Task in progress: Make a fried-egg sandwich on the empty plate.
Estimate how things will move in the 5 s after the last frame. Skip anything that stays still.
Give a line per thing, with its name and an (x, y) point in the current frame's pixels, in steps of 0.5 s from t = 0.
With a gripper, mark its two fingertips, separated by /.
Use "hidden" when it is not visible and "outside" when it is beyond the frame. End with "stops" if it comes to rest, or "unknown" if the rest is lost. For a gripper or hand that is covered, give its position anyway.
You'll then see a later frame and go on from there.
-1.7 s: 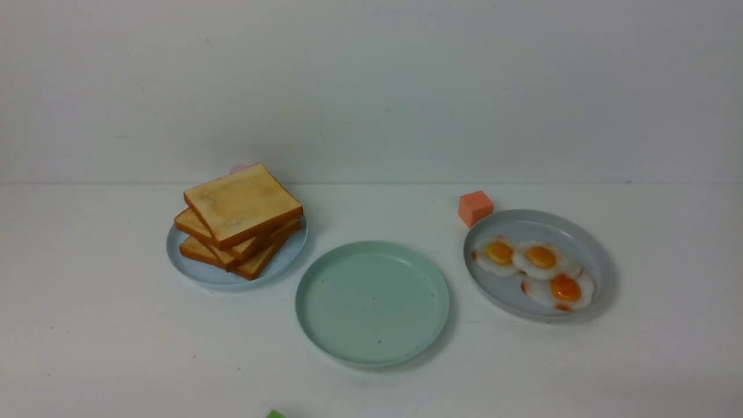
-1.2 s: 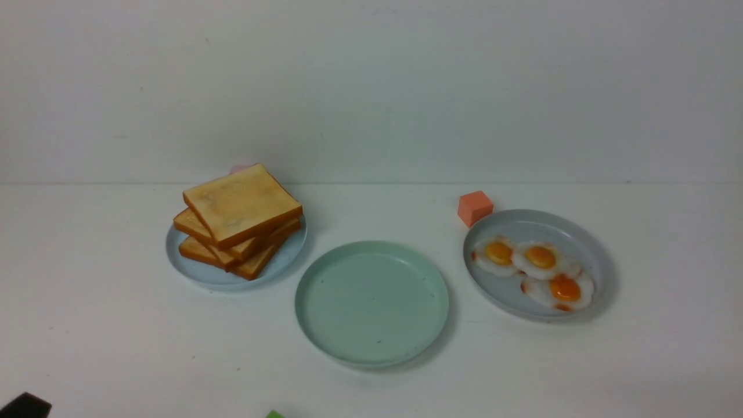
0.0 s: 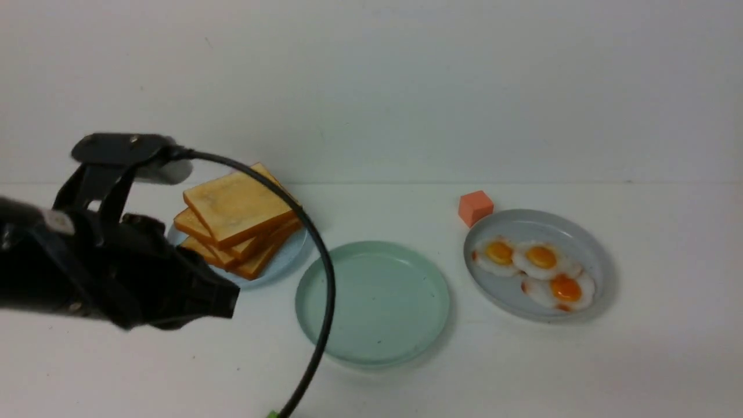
toast slice with grey smudges: (243, 204) (243, 204) (243, 204) (243, 204) (280, 224) (335, 256) (387, 287) (380, 304) stops
robot's left gripper: (225, 304)/(225, 304) (247, 242)/(247, 242) (238, 210)/(251, 224) (235, 221)/(249, 239) (234, 210)/(243, 220) (275, 197)/(280, 202) (368, 314)/(372, 321) (367, 314)/(372, 328) (350, 280)/(369, 306) (178, 257)/(178, 257) (44, 355)/(44, 355)
robot's right gripper: outside outside outside outside outside outside outside outside outside (594, 278)/(602, 273) (529, 275)/(564, 248)

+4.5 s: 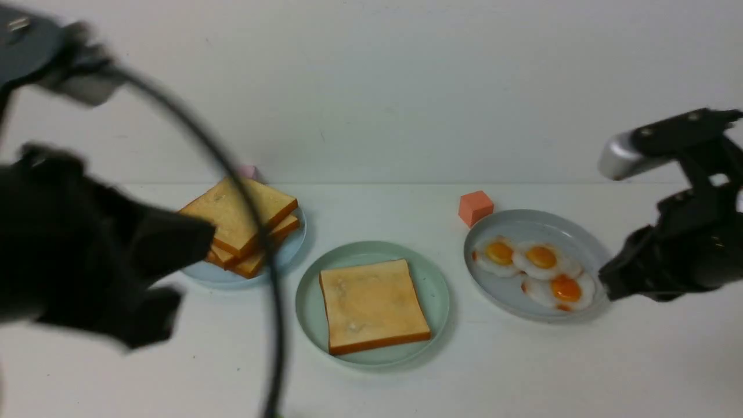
fried egg: (544, 260) (544, 260) (547, 261) (548, 262) (556, 269) (569, 251) (455, 269) (382, 302) (379, 301) stops
robot's left gripper: (201, 239)/(201, 239) (44, 355)/(44, 355) (81, 354)/(81, 354) (82, 354)/(82, 354) (82, 354)/(82, 354) (82, 354)/(82, 354) (82, 354)/(82, 354) (82, 354)/(82, 354) (82, 354)/(82, 354) (84, 381)/(84, 382) (204, 319)/(204, 319)
robot's right gripper: (605, 280)/(613, 277) (530, 276)/(564, 250) (515, 267)/(550, 239) (513, 277)/(545, 251) (526, 278)/(552, 255) (535, 258)/(562, 234) (421, 279)/(451, 250) (351, 312)/(378, 279) (348, 312)/(374, 278) (350, 287)/(387, 247) (529, 218)/(534, 214)

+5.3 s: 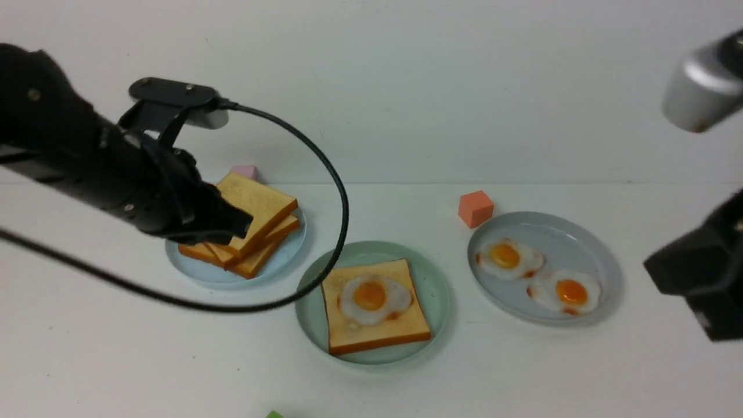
golden toast slice: (236, 215) (236, 215) (237, 214) (243, 207) (277, 197) (357, 272) (373, 284) (373, 289) (373, 298) stops
robot's left gripper: (229, 237)/(229, 237) (249, 198)/(272, 211) (258, 225)/(281, 240) (262, 223)/(266, 225) (318, 238)/(321, 242) (367, 308)/(368, 312) (378, 306)/(379, 311) (380, 316)/(381, 321) (380, 324)/(380, 328) (373, 307)/(379, 343) (378, 153)/(380, 156)
robot's right gripper: (655, 268)/(656, 268) outside outside outside outside outside outside outside outside stops

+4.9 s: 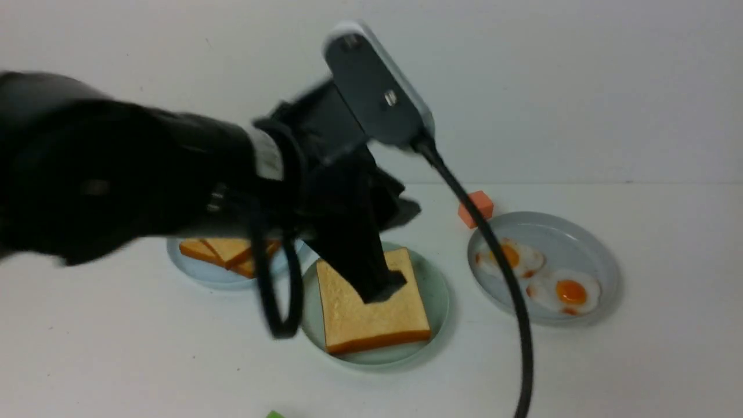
robot's left gripper: (393, 197)/(406, 218) (164, 298)/(164, 298) outside outside outside outside outside outside outside stops

